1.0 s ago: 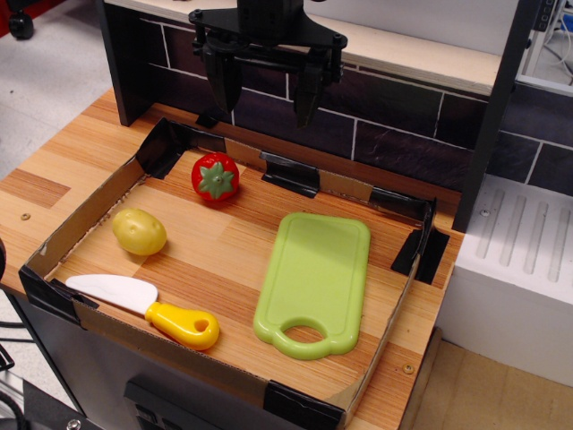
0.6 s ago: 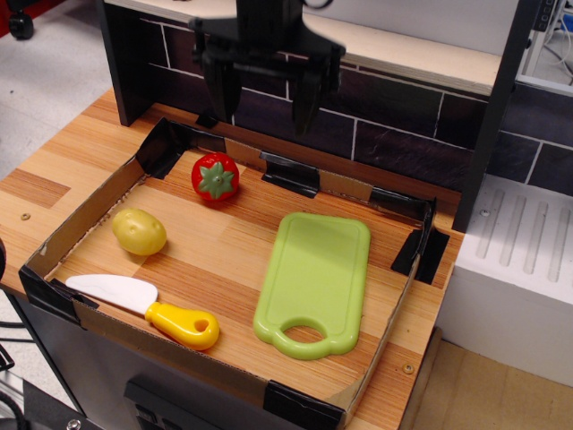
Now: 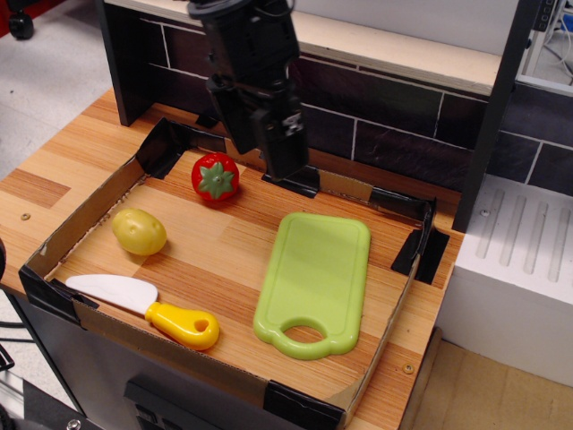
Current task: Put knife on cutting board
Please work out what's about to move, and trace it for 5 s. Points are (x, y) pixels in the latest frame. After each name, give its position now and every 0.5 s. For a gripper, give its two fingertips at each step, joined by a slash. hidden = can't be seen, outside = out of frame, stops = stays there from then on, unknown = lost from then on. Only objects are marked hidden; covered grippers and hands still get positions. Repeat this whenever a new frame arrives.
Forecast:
toy knife with white blade and yellow handle: (148, 308) (148, 308) (148, 308) (148, 308) (148, 308) (148, 308) (150, 302) (153, 301) (158, 312) (179, 285) (235, 240)
black robot gripper: (245, 150)/(287, 176) (231, 188)/(239, 225) (224, 235)/(201, 285) (219, 253)/(186, 303) (221, 273)/(177, 321) (218, 286)/(175, 336) (221, 289)/(183, 343) (216, 302)/(196, 338) (213, 324)/(204, 353) (234, 291)/(230, 319) (288, 235)/(304, 258)

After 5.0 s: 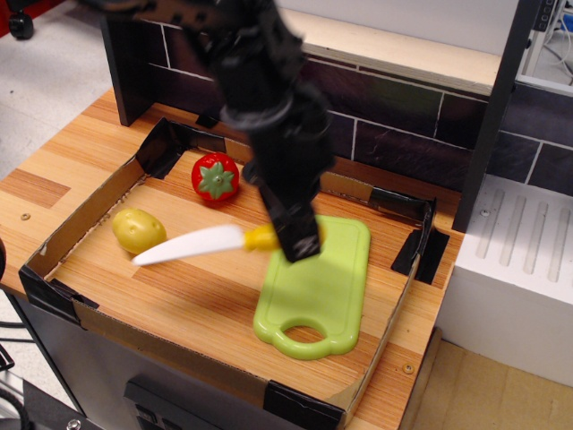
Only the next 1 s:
toy knife with white blade and yellow handle: (235, 240) (269, 249) (304, 258)
black robot gripper: (288, 235)/(304, 258) (303, 229)/(333, 245) (317, 223)/(363, 233)

